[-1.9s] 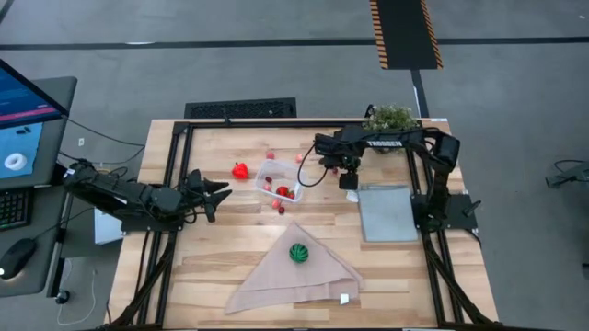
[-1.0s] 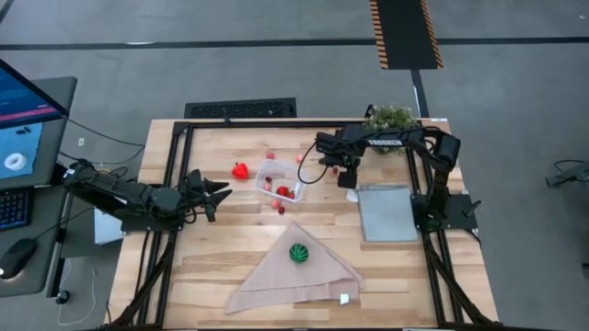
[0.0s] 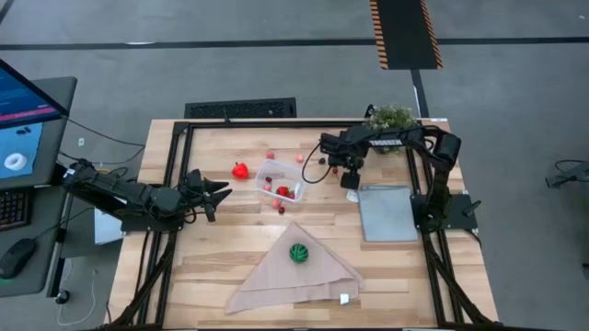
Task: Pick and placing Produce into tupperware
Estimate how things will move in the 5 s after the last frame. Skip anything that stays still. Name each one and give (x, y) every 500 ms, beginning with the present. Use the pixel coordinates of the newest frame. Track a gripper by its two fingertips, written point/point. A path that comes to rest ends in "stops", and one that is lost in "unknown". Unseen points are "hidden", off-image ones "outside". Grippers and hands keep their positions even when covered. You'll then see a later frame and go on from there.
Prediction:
robot's right gripper: (353, 178)/(355, 164) (352, 174)/(354, 166) (356, 174)/(356, 173) (357, 179)/(358, 175) (349, 176)/(351, 171) (345, 177)/(348, 165) (336, 182)/(340, 172) (332, 176)/(335, 168) (330, 174)/(335, 162) (331, 174)/(336, 163) (330, 176)/(334, 167)

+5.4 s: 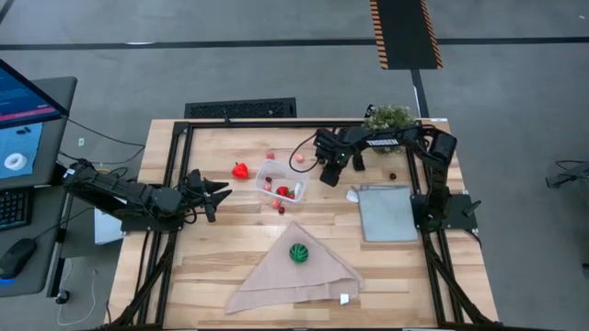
robot's right gripper: (331, 173)/(332, 171) (321, 171)/(321, 168) (300, 175)/(301, 172) (289, 184)/(290, 179) (289, 180)/(293, 167) (312, 173)/(316, 162) (321, 175)/(325, 164) (330, 159)/(333, 148) (347, 157)/(353, 149) (356, 160)/(365, 156) (360, 181)/(369, 178)

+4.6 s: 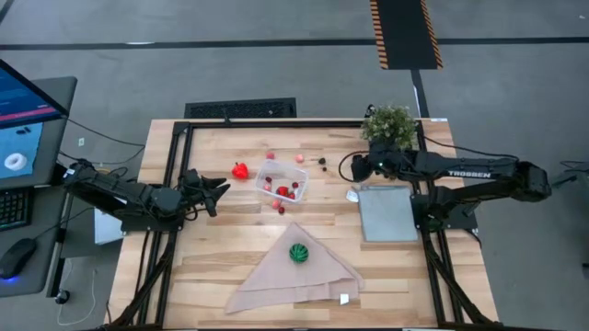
robot's right gripper: (357, 160)/(365, 157) (366, 184)/(374, 181) (389, 188)/(396, 187) (389, 184)/(398, 182) (389, 185)/(398, 182) (390, 186)/(398, 183) (392, 185)/(393, 184) (389, 184)/(389, 184) (372, 178)/(372, 178) (333, 176)/(334, 175) (306, 172)/(307, 171)

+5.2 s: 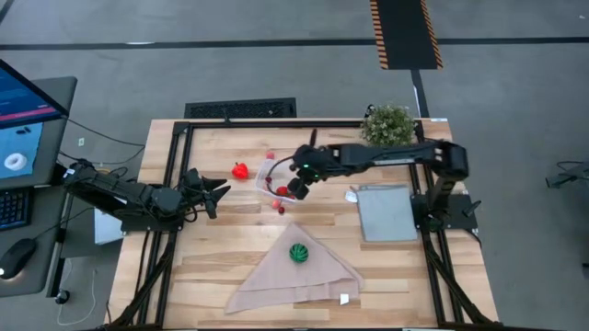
robot's left gripper: (228, 180)/(231, 186) (228, 181)/(232, 188) (230, 181)/(232, 188) (224, 170)/(231, 179) (218, 154)/(226, 161) (228, 156)/(235, 165) (227, 154)/(235, 163) (224, 154)/(234, 162) (213, 150)/(226, 157) (222, 155)/(236, 161) (243, 171)/(255, 173)
robot's right gripper: (298, 174)/(298, 174) (289, 178)/(291, 175) (295, 173)/(298, 168) (326, 196)/(329, 191) (348, 209)/(352, 205) (356, 231)/(359, 226) (313, 245)/(314, 239) (334, 191)/(335, 186) (354, 177)/(356, 173) stops

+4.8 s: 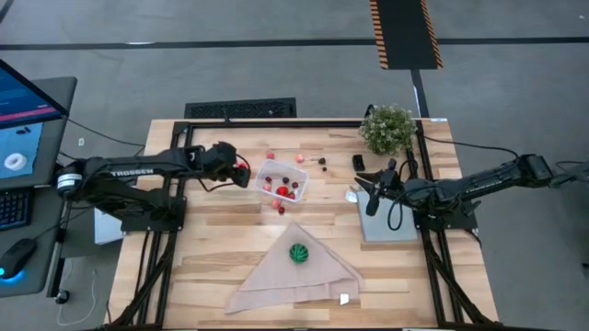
red bell pepper: (240, 171) (240, 171) (240, 171) (240, 171) (240, 171) (240, 171) (240, 171) (239, 172) (239, 172) (243, 168) (251, 161)
robot's left gripper: (237, 168)/(249, 174) (243, 171)/(256, 171) (236, 171)/(248, 164) (231, 177)/(245, 164) (233, 179)/(249, 164) (231, 179)/(247, 164) (232, 179)/(249, 166) (234, 178)/(245, 169) (235, 179)/(246, 170) (238, 173)/(249, 166) (247, 164)/(258, 157)

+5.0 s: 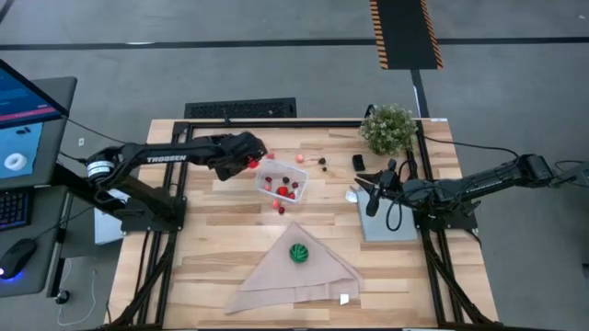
red bell pepper: (251, 161) (264, 162) (275, 173) (283, 179) (289, 182) stops
robot's left gripper: (247, 164)/(258, 157) (260, 162)/(271, 157) (270, 178)/(282, 176) (272, 173)/(288, 173) (291, 177)/(298, 191) (298, 194)/(296, 216) (300, 200)/(293, 222) (273, 196)/(266, 219) (262, 184)/(261, 206) (263, 186)/(261, 208) (260, 193)/(261, 211)

